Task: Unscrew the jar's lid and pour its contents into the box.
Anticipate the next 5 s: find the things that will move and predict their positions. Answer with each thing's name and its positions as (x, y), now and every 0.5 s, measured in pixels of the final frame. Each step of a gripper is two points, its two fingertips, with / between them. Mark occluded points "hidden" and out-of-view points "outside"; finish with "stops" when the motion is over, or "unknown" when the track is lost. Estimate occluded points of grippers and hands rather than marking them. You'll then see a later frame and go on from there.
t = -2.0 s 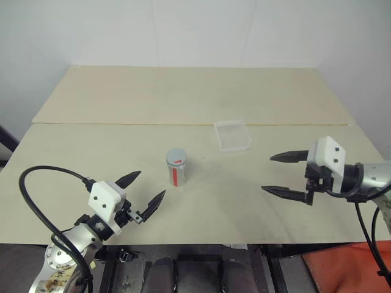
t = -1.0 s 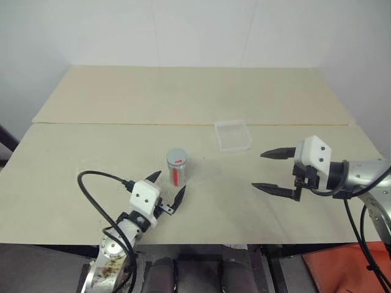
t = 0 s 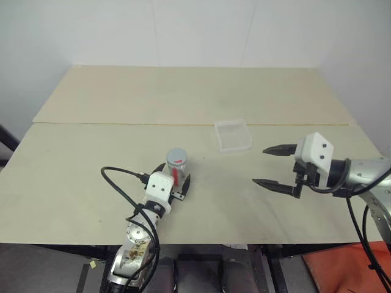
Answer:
silver jar with red stripe: (177, 171) (177, 171) (177, 171) (176, 168) (178, 159) (187, 159) (189, 159) (191, 161) (195, 164) stops
gray lid with red arrow: (177, 157) (177, 157) (177, 157) (177, 155) (179, 143) (187, 144) (190, 144) (192, 146) (197, 148) stops
left gripper: (166, 162)/(190, 173) (164, 157)/(190, 166) (169, 162)/(186, 165) (169, 159)/(186, 164) (171, 151)/(188, 161) (179, 151)/(197, 163) (182, 151)/(200, 164) (184, 152)/(202, 164) (188, 153)/(207, 165) stops
right gripper: (262, 151)/(252, 179) (263, 148)/(252, 176) (265, 148)/(254, 176) (250, 136)/(236, 162) (201, 129)/(182, 153) (190, 127)/(171, 149) (187, 131)/(173, 148) (188, 134)/(176, 153) (186, 139)/(187, 161) (179, 140)/(188, 163) (178, 133)/(185, 161)

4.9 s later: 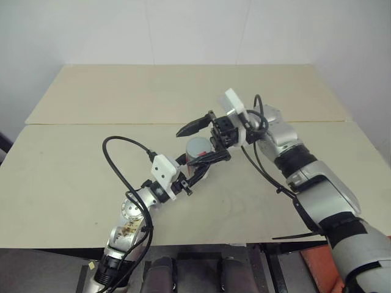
right gripper: (176, 136)/(187, 164) (186, 121)/(179, 150) (197, 116)/(175, 143) (197, 121)/(178, 144) (197, 126)/(180, 144) (197, 133)/(190, 154) (191, 137)/(196, 160) (188, 132)/(197, 159) (194, 123)/(198, 155) (192, 119)/(183, 152) (194, 123)/(184, 154)

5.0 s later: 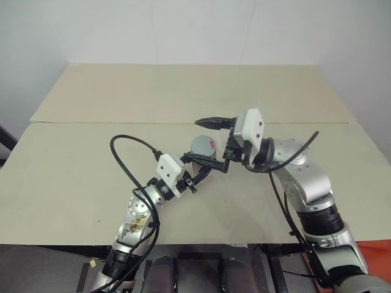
right gripper: (194, 123)/(184, 154) (208, 126)/(196, 157) (219, 126)/(208, 156) (198, 128)/(189, 160) (192, 125)/(183, 156) (207, 130)/(197, 160) (205, 129)/(196, 160) (203, 129)/(195, 160) (202, 128)/(193, 159) (210, 130)/(201, 160) (215, 132)/(207, 163)

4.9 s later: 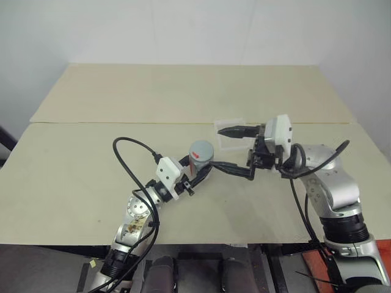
silver jar with red stripe: (200, 165) (201, 165) (201, 165) (201, 165) (201, 165) (200, 163) (199, 163) (203, 167) (200, 164) (197, 158) (199, 136)
gray lid with red arrow: (202, 151) (202, 151) (202, 151) (203, 150) (203, 150) (201, 149) (200, 147) (202, 142) (240, 153) (257, 175) (260, 177)
left gripper: (193, 154)/(212, 165) (193, 154)/(212, 166) (194, 154)/(212, 167) (194, 154)/(212, 167) (194, 154)/(212, 167) (192, 153)/(210, 166) (191, 152)/(210, 165) (196, 157)/(216, 168) (192, 157)/(212, 166) (188, 151)/(208, 161) (189, 132)/(207, 141)
right gripper: (217, 132)/(209, 162) (208, 134)/(198, 163) (203, 136)/(194, 163) (203, 138)/(195, 162) (202, 140)/(195, 161) (200, 138)/(193, 160) (199, 136)/(192, 159) (201, 132)/(193, 153) (240, 145)/(230, 160) (258, 167)/(246, 179) (272, 151)/(254, 166)

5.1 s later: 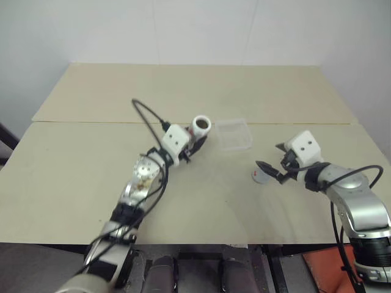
silver jar with red stripe: (199, 131) (211, 108) (221, 108) (220, 107) (211, 108) (217, 95) (220, 97) (211, 98) (194, 109) (184, 123) (184, 129)
left gripper: (189, 127)/(207, 136) (206, 100)/(216, 114) (221, 101)/(230, 106) (220, 99)/(229, 102) (209, 100)/(219, 115) (216, 88)/(225, 91) (222, 89)/(230, 91) (206, 88)/(218, 100) (185, 105)/(201, 111) (176, 120)/(193, 122) (171, 126)/(194, 130)
right gripper: (276, 145)/(255, 161) (265, 143)/(243, 157) (264, 149)/(241, 163) (263, 152)/(240, 166) (261, 153)/(238, 166) (260, 154)/(237, 167) (263, 160)/(238, 173) (265, 161)/(240, 173) (260, 155)/(236, 168) (254, 153)/(232, 167) (252, 152)/(230, 167)

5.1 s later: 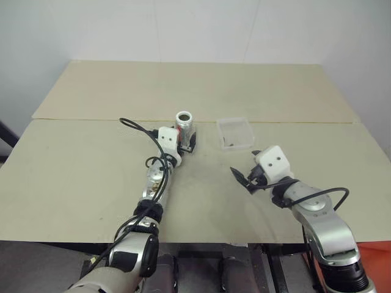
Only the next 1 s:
left gripper: (170, 127)/(195, 132) (153, 136)/(178, 143) (138, 165)/(155, 187)
right gripper: (252, 152)/(230, 167) (249, 152)/(228, 168) (286, 159)/(271, 186)

